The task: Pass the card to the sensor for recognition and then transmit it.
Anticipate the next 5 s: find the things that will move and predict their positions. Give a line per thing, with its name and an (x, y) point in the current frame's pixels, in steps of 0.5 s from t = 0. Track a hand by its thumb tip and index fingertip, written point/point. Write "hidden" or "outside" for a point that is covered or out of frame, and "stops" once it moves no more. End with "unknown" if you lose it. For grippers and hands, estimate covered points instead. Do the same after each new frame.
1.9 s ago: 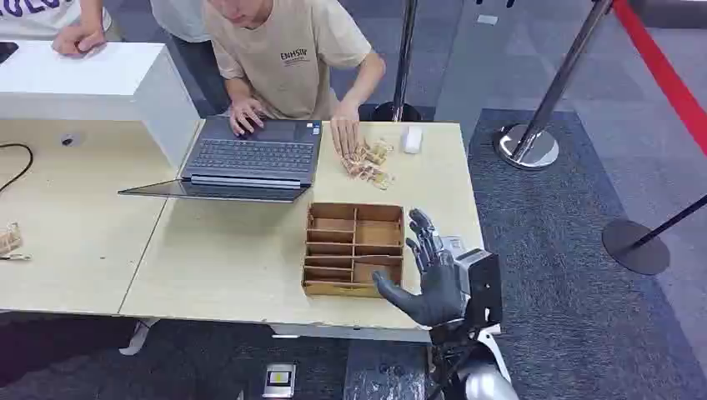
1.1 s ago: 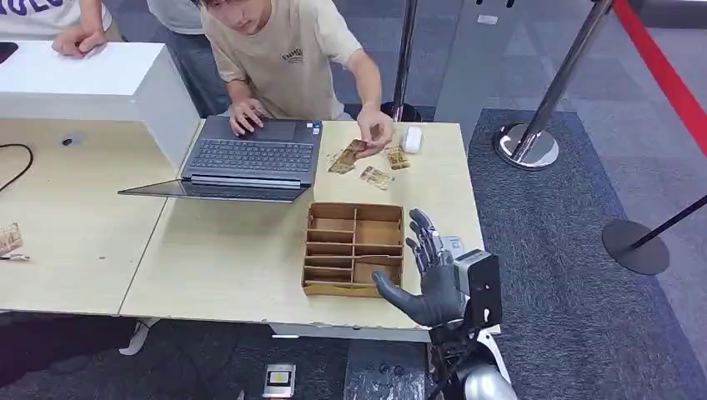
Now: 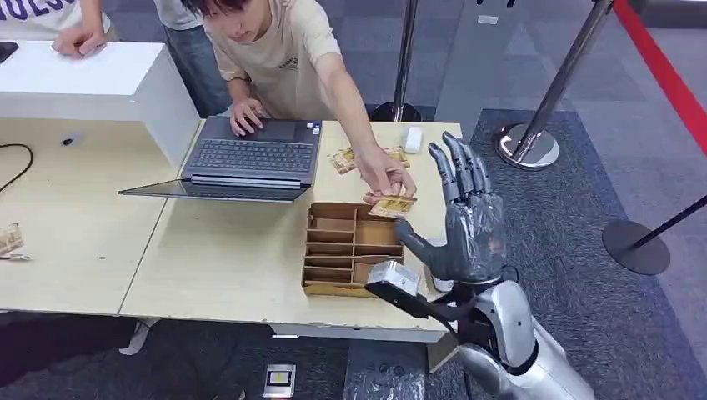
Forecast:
yellow printed card: (392, 207) (400, 213) (402, 211) (406, 214) (427, 219) (453, 235) (462, 249) (464, 258) (458, 234) (431, 175) (395, 127)
yellow printed card: (344, 161) (344, 161) (344, 161) (344, 161) (345, 161) (333, 158) (328, 159) (333, 164) (341, 167) stops
yellow printed card: (377, 177) (377, 177) (377, 177) (377, 177) (369, 185) (363, 191) stops
yellow printed card: (398, 158) (398, 158) (398, 158) (398, 158) (380, 165) (355, 156) (351, 149) (359, 153) (366, 157) (354, 132) (346, 137)
robot hand: (399, 223)/(431, 145) (394, 235)/(415, 156) (396, 220)/(395, 195) (399, 216)/(399, 199) (423, 219)/(426, 202) (452, 235)/(456, 217) (463, 249)/(468, 232) (466, 259)/(472, 242) (457, 233)/(463, 217) (432, 168)/(436, 150) (384, 122)/(385, 103)
human hand on the right: (384, 194)/(404, 196) (395, 191)/(411, 192) (382, 189)/(399, 191) (347, 156)/(360, 168) (338, 145)/(351, 157) (335, 139)/(344, 149) (335, 137)/(340, 150) (340, 143)/(346, 159) (349, 151)/(357, 161) (345, 129)/(355, 136) (338, 133)/(348, 145)

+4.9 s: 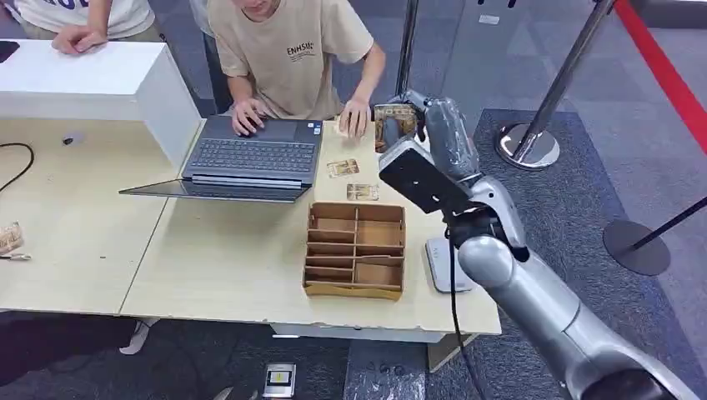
yellow printed card: (395, 127) hidden hidden hidden hidden hidden (380, 163) (379, 166) (378, 168) (370, 168) (366, 173)
yellow printed card: (362, 192) (362, 192) (359, 182) (356, 175) stops
yellow printed card: (345, 128) (351, 171) stops
robot hand: (390, 120)/(392, 102) (361, 127)/(358, 109) (365, 144)/(358, 128) (368, 158)/(357, 143) (366, 174)/(364, 138) (359, 220)/(380, 151) (350, 256)/(386, 185) (349, 265)/(387, 193) (353, 267)/(384, 196) (356, 274)/(379, 204) (357, 277)/(379, 210)
human hand on the right: (340, 128)/(350, 137) (327, 154)/(340, 176) (350, 147)/(362, 161) (367, 141)/(380, 149) (368, 150)/(379, 159) (374, 161)/(382, 170) (377, 160)/(385, 169) (379, 164)/(387, 170) (378, 164)/(386, 171) (374, 164)/(383, 171) (365, 169)/(375, 178)
human hand on the left: (271, 115)/(264, 126) (271, 116)/(265, 127) (268, 115)/(263, 126) (265, 115)/(261, 126) (266, 115)/(262, 126) (271, 115)/(264, 128) (275, 117)/(267, 132) (274, 118)/(268, 137) (263, 123)/(266, 138) (229, 105)/(224, 110) (243, 108)/(239, 116)
bystander's right hand: (78, 40)/(76, 49) (80, 39)/(78, 49) (78, 39)/(77, 49) (77, 39)/(75, 49) (77, 39)/(75, 49) (77, 39)/(76, 49) (82, 34)/(81, 45) (94, 22)/(92, 35) outside outside outside

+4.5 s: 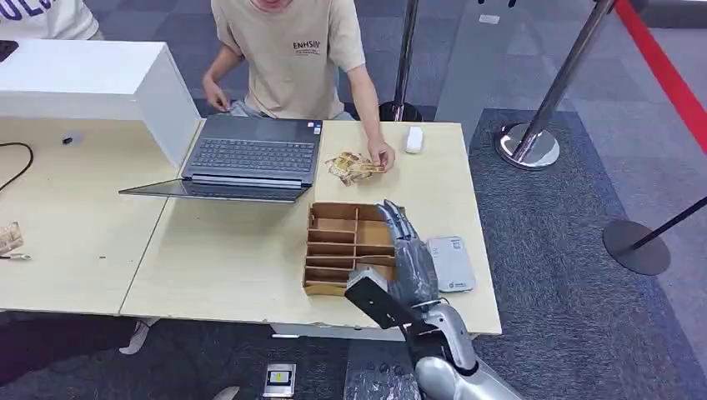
yellow printed card: (370, 168) (366, 173) (362, 178) (358, 182) (355, 175) (353, 167) (349, 160) (345, 143) (340, 133) (337, 125) (347, 149)
yellow printed card: (378, 259) (378, 259) (378, 259) (378, 259) (378, 259) (378, 259) (378, 259) (384, 261) (387, 257) (354, 183) hidden
yellow printed card: (342, 165) (342, 165) (342, 165) (342, 165) (345, 164) (347, 164) (346, 159) (344, 146) (338, 135) (336, 126) (342, 149)
yellow printed card: (356, 175) (356, 176) (356, 177) (356, 178) (354, 174) (353, 170) (350, 164) (346, 145) (340, 133) (337, 125) (349, 149)
yellow printed card: (351, 166) (351, 166) (351, 166) (351, 166) (352, 165) (352, 164) (349, 158) (345, 142) (340, 133) (337, 125) (346, 148)
robot hand: (356, 274)/(379, 204) (357, 277)/(379, 210) (358, 280)/(378, 215) (359, 283)/(378, 221) (366, 281)/(378, 229) (373, 279)/(378, 236) (380, 276)/(380, 248) (386, 269)/(383, 254) (388, 261)/(387, 249) (376, 181)/(374, 168) (362, 141)/(357, 126)
human hand on the right: (374, 164)/(383, 171) (365, 169)/(375, 178) (355, 175)/(367, 185) (346, 180)/(359, 191) (341, 168)/(351, 179) (336, 156)/(343, 166) (331, 151)/(343, 157) (332, 131)/(341, 141) (330, 127)/(340, 138) (327, 121)/(339, 129) (333, 132)/(348, 139)
human hand on the left: (229, 105)/(224, 110) (243, 108)/(239, 116) (258, 111)/(254, 121) (273, 114)/(270, 126) (272, 114)/(269, 125) (271, 114)/(268, 125) (271, 113)/(266, 124) (271, 114)/(265, 122) stops

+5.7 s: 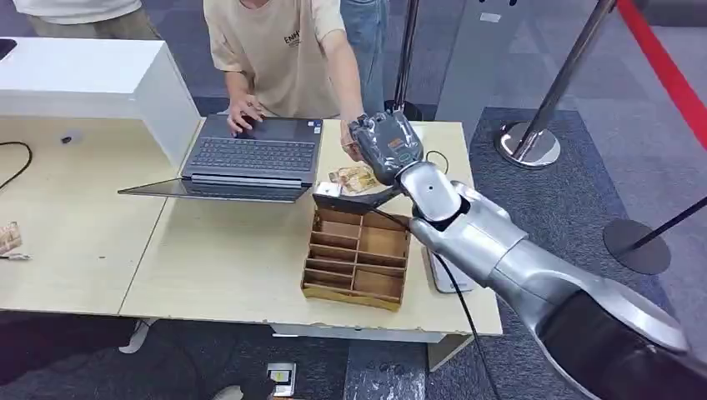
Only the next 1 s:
robot hand: (358, 141)/(350, 126) (371, 175)/(347, 112) (350, 214)/(381, 151)
human hand on the right: (345, 148)/(358, 158) (351, 144)/(363, 154) (372, 156)/(374, 168)

